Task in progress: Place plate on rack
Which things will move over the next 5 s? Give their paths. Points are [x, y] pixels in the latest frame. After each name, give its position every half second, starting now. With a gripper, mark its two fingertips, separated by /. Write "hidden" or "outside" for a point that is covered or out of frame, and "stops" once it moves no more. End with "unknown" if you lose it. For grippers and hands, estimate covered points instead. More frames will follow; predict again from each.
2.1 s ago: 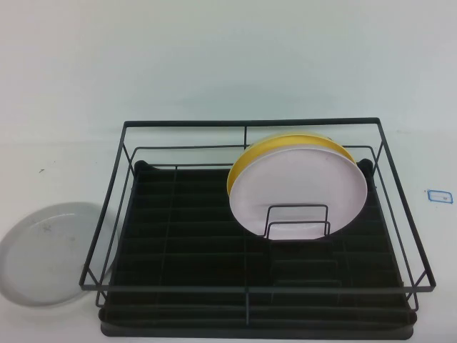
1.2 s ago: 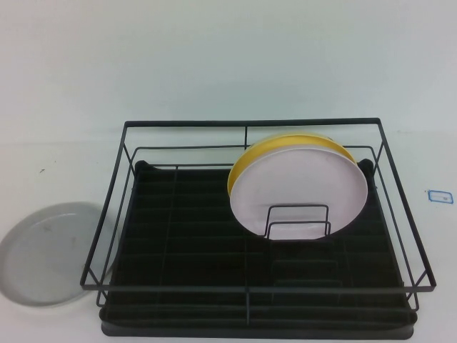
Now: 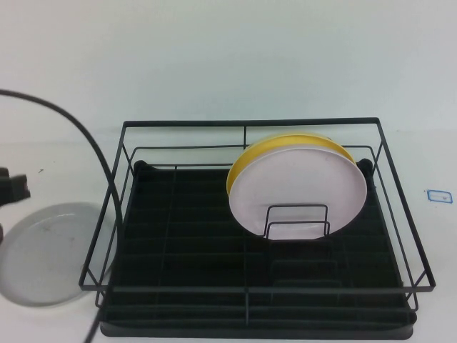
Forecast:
gray plate: [56, 254] [56, 254] [56, 254] [55, 253] [45, 223] [25, 132] [116, 161] [207, 190] [253, 209] [269, 222] [281, 229]
robot's left gripper: [5, 178]/[5, 178] outside outside outside/[11, 279] outside outside [134, 159]/[134, 159] [144, 162]/[144, 162] [146, 156]/[146, 156] [169, 181]/[169, 181] [172, 116]/[206, 105]
robot's right gripper: outside outside [443, 298]/[446, 288] [435, 294]/[438, 283] [432, 291]/[435, 280] [426, 264]/[429, 254] [412, 221]/[416, 199] [382, 210]/[379, 193] [383, 190]/[377, 171] [355, 198]/[350, 186] [348, 171]/[349, 165]

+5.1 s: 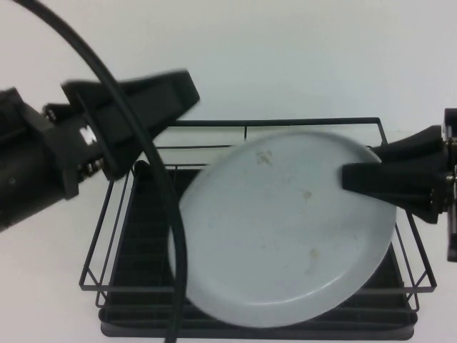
gray plate: [283, 229] [287, 210] [292, 191] [296, 177] [300, 182] [304, 193] [301, 214] [296, 214] stops
robot's left gripper: [167, 99]/[201, 82] [156, 62]/[193, 49] [157, 63]/[195, 52] [156, 63]/[194, 51] [156, 63]/[194, 51] [158, 64]/[195, 52] [159, 68]/[198, 59] [174, 89]/[201, 91] [85, 83]/[85, 83] [63, 198]/[63, 198] [59, 216]/[59, 216]
robot's right gripper: [349, 177]/[350, 171] [368, 136]/[371, 129] [333, 147]/[334, 140] [332, 144]/[333, 137] [334, 130]/[336, 123] [334, 163]/[336, 157] [326, 190]/[328, 182] [319, 183]/[330, 151] outside outside outside

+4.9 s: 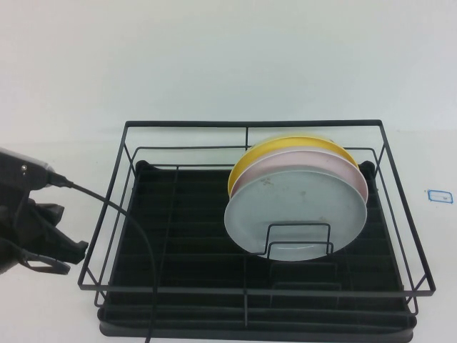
robot's left gripper: [59, 216]/[59, 216] [58, 215]/[58, 215] [68, 223]/[68, 223] [68, 223]/[68, 223] [28, 186]/[28, 186] outside outside outside outside outside outside

